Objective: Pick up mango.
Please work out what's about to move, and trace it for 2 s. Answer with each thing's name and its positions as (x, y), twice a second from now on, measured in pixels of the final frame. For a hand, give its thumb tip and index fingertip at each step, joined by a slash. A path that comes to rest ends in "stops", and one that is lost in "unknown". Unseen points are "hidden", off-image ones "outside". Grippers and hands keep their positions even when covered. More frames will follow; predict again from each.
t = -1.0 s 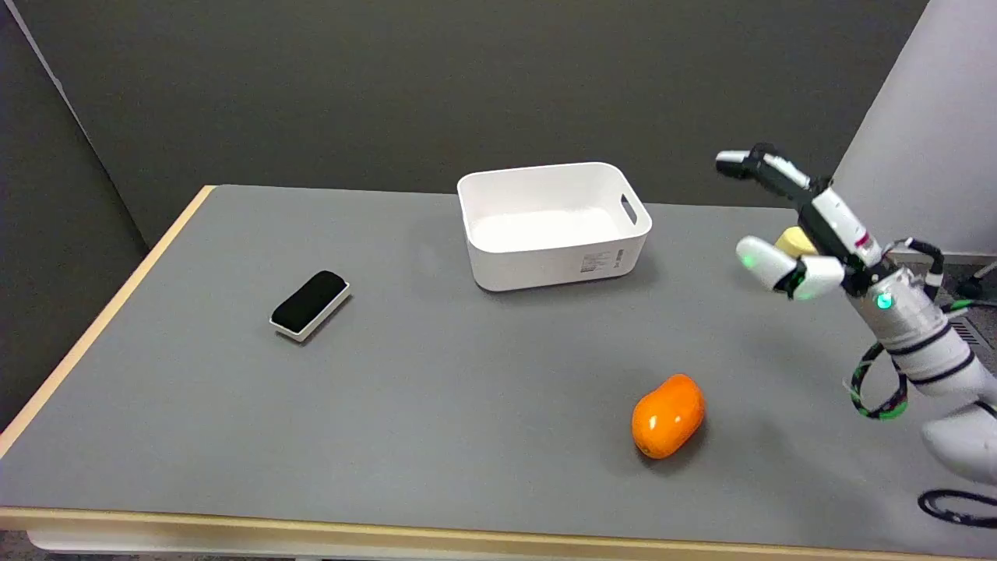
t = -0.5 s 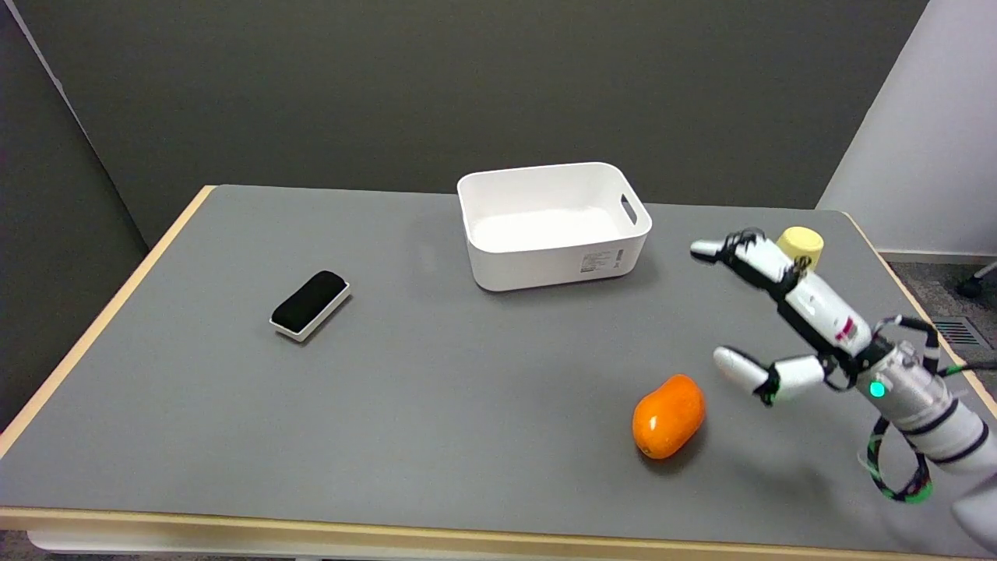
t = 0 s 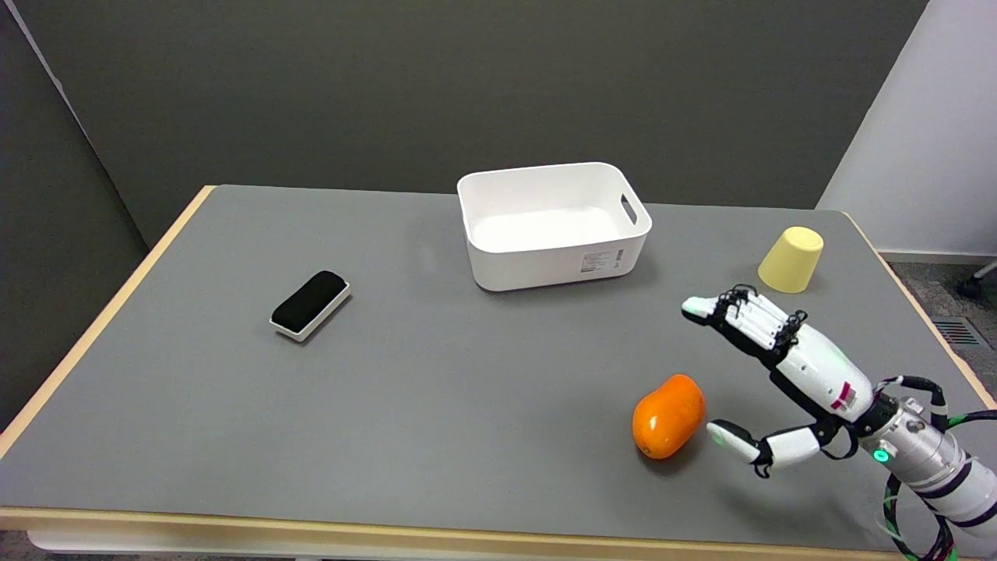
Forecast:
white robot hand: (709, 425)/(684, 309) (694, 451)/(659, 338) (685, 464)/(641, 359) (679, 460)/(629, 369) (670, 456)/(632, 382)

